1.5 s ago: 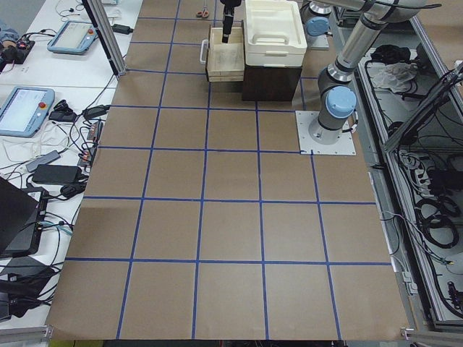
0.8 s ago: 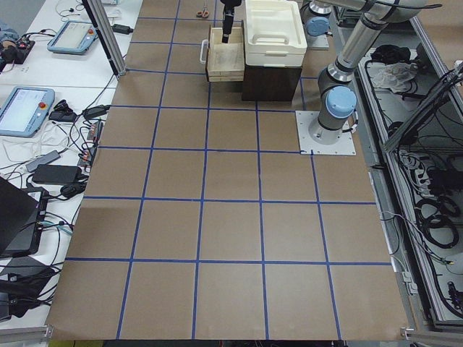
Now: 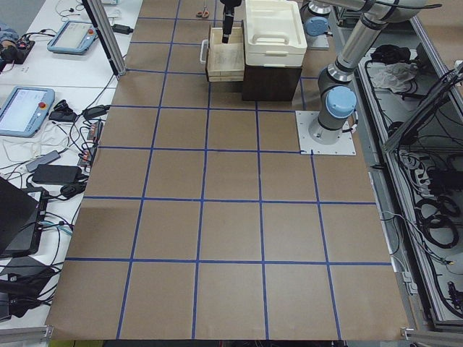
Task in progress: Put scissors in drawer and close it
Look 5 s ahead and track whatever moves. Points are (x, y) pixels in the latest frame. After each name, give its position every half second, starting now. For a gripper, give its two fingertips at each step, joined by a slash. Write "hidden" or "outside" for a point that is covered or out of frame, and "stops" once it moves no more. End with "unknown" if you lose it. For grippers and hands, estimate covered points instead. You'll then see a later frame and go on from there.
robot's right gripper: outside outside outside outside outside outside (211, 5)/(198, 5) (211, 9)/(198, 8) (210, 9)/(201, 9) (208, 7)/(203, 7) outside

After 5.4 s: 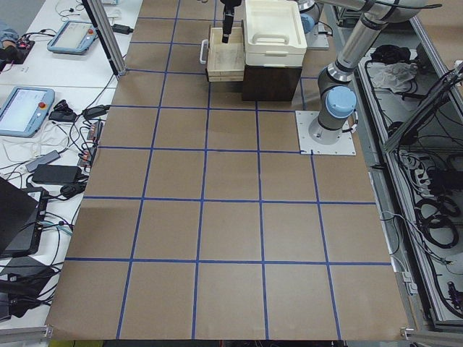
orange-handled scissors: (205, 0) (206, 3) (207, 7) (215, 24) (223, 41) (226, 51) (226, 55) (226, 59) stops
robot's right gripper: outside outside (214, 8)/(208, 8) (223, 26)/(217, 26) (230, 41)/(224, 41) (230, 48)/(224, 48) (229, 50)/(223, 50) (230, 51)/(223, 51) (231, 50)/(220, 49) (225, 40)/(209, 35) (215, 34)/(207, 24)

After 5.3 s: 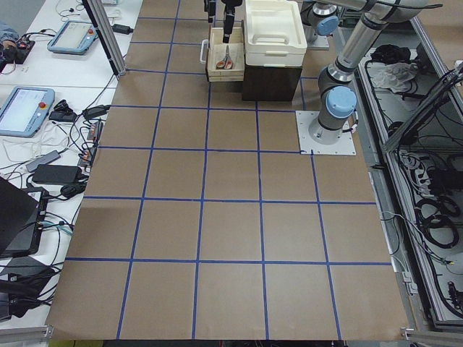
orange-handled scissors: (225, 60) (225, 60) (225, 60) (225, 60) (225, 60) (225, 60) (226, 60) (226, 60) (230, 60) (239, 60) (246, 60)
wooden drawer with white handle: (225, 54) (225, 54) (225, 54) (225, 54) (225, 54) (225, 54) (226, 54) (226, 54) (230, 54) (239, 54) (248, 54)
robot's left gripper: (225, 44)/(225, 32) (225, 44)/(225, 32) (224, 44)/(224, 32) (209, 48)/(208, 34) (196, 47)/(195, 34) (190, 53)/(190, 41) (190, 58)/(190, 47) (195, 62)/(197, 51) (202, 62)/(203, 51) (210, 61)/(211, 50) (223, 64)/(223, 54)
robot's right gripper: (210, 24)/(207, 13) (206, 3)/outside outside outside outside outside outside outside outside outside outside

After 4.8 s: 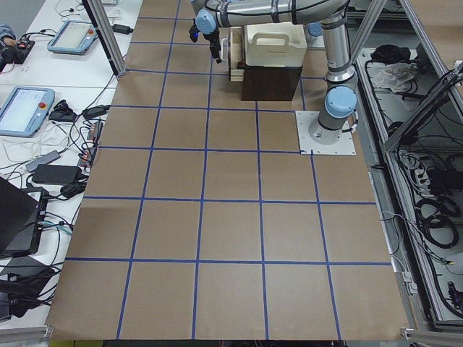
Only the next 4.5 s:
wooden drawer with white handle: (246, 54) (251, 54) (257, 54) stops
robot's left gripper: (219, 62)/(219, 51) (229, 67)/(229, 56) (235, 67)/(235, 56) (235, 67)/(234, 56) (218, 60)/(218, 48) (218, 38)/(218, 24) (227, 36)/(227, 21) (218, 43)/(217, 27) stops

